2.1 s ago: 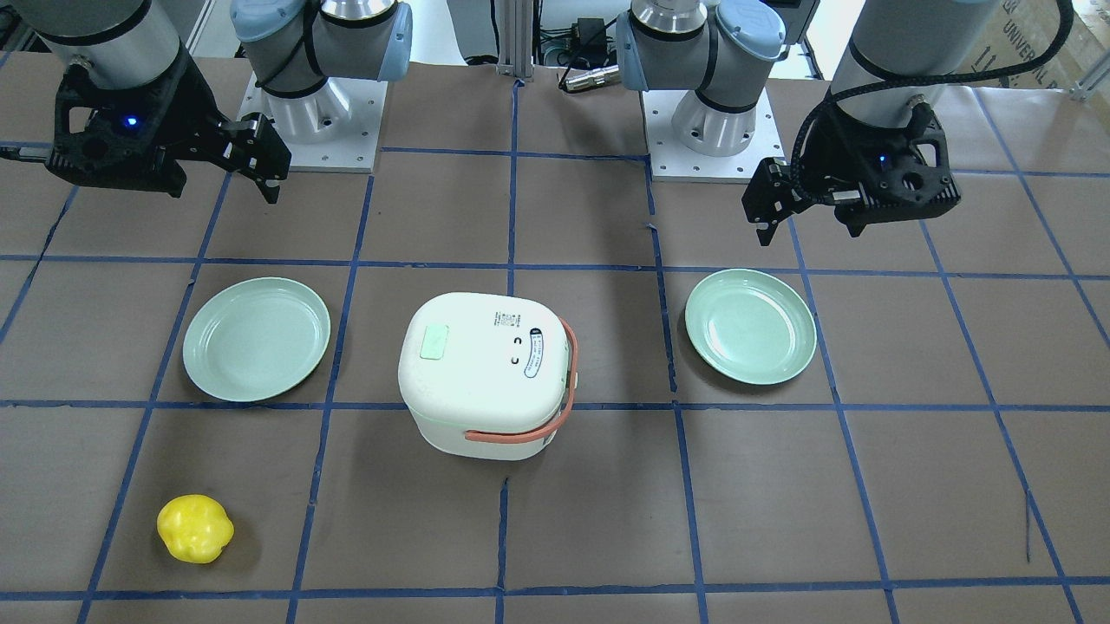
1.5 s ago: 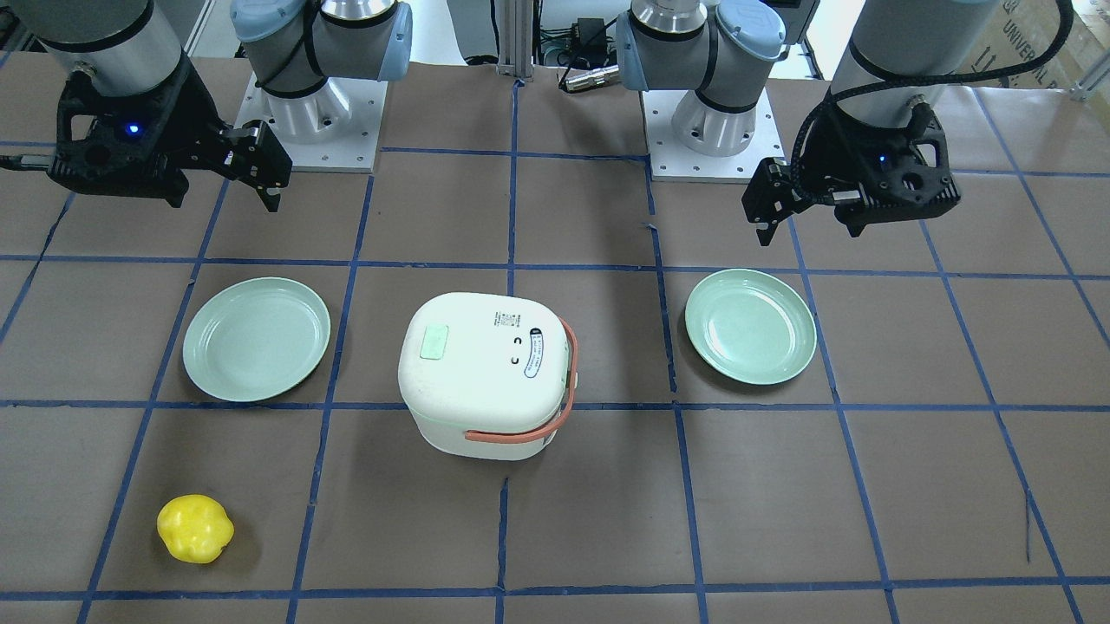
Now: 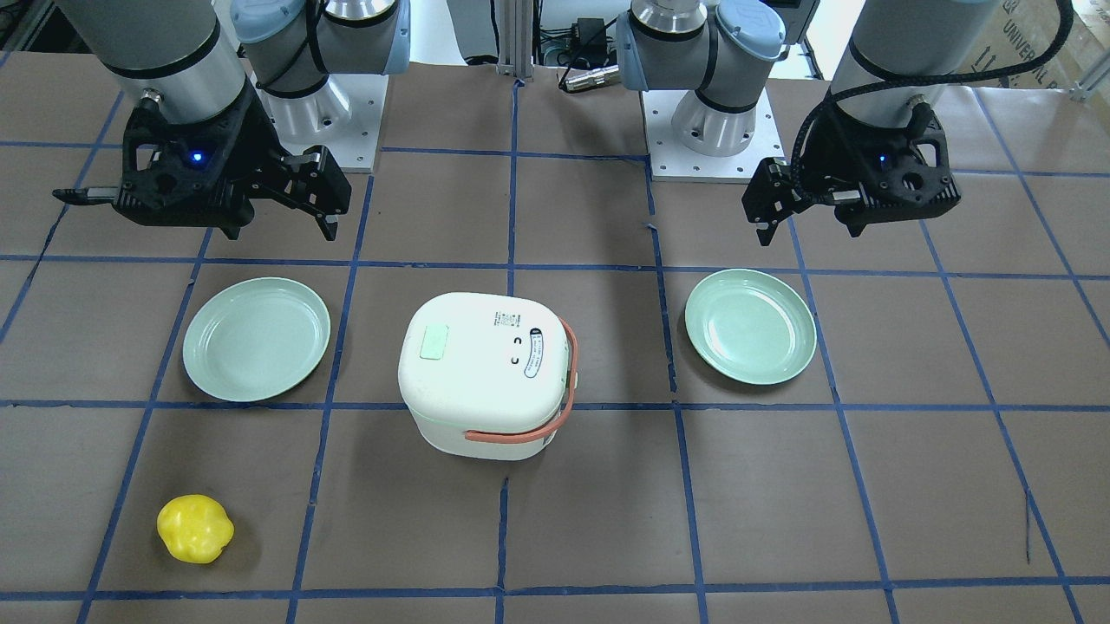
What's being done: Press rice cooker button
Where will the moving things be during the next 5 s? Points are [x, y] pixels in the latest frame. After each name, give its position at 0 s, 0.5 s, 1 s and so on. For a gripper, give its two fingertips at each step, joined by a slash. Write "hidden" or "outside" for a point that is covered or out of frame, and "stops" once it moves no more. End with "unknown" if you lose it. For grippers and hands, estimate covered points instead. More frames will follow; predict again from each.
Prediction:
robot's right gripper: [330, 234]/[241, 232] [330, 223]/[242, 221] [331, 223]/[244, 221] [333, 223]/[247, 221] [335, 223]/[249, 221] [337, 226]/[249, 222] [420, 272]/[341, 271] [453, 311]/[416, 311] [422, 318]/[421, 318] [425, 331]/[425, 330] [428, 338]/[427, 338]

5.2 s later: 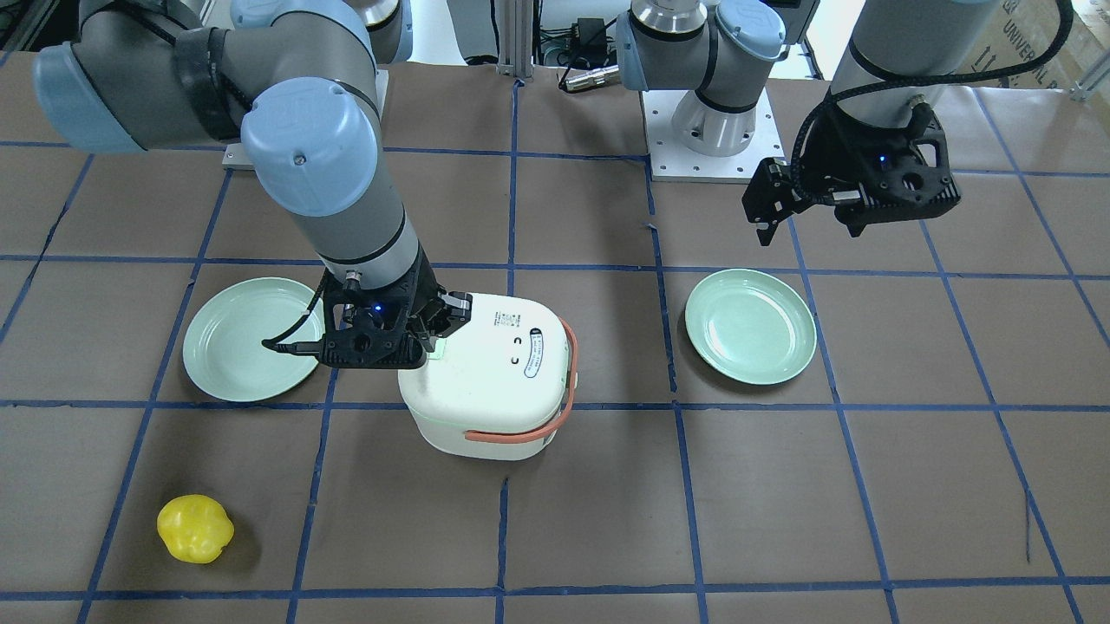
robot's right gripper: [429, 344]/[428, 344] [430, 350]/[430, 350] [432, 355]/[432, 355] [432, 354]/[432, 354] [427, 327]/[418, 327] [429, 299]/[403, 297] [428, 307]/[418, 306] [432, 326]/[425, 326] [433, 338]/[428, 338] stops

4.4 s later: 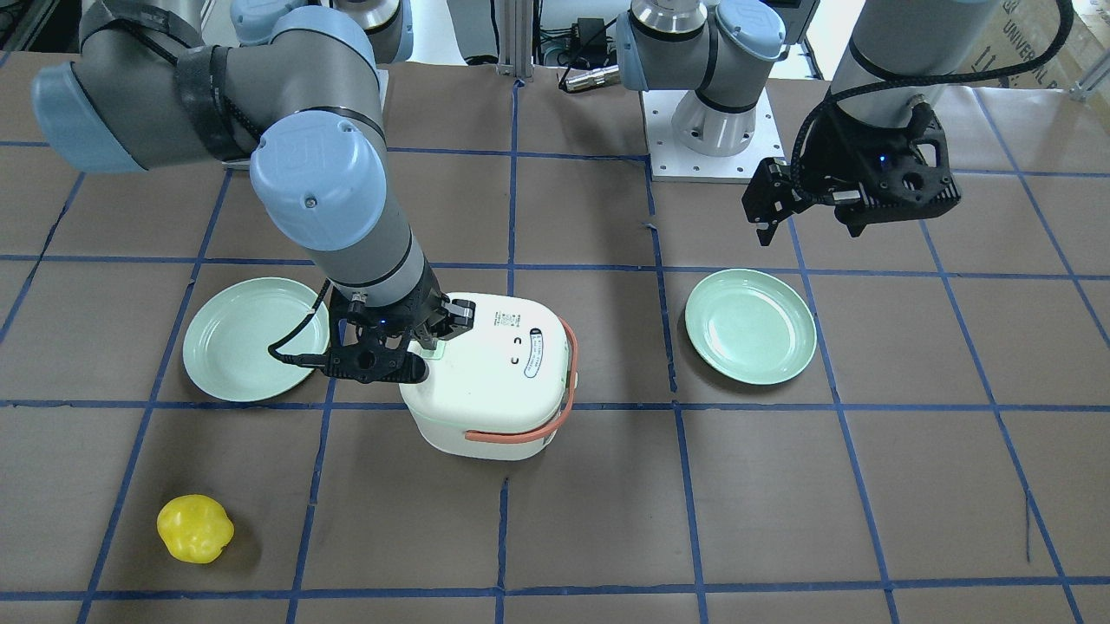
white rice cooker lid: [484, 359] [484, 359] [484, 358] [494, 339] [521, 332] [548, 326] stops
robot's right gripper: [432, 341]/[429, 341] [434, 344]/[431, 344] [434, 346]/[432, 345] [430, 332]/[399, 329] [348, 303]/[250, 301] [292, 249]/[200, 246] [283, 249]/[193, 245] [282, 251]/[190, 248] [284, 257]/[193, 253] stops

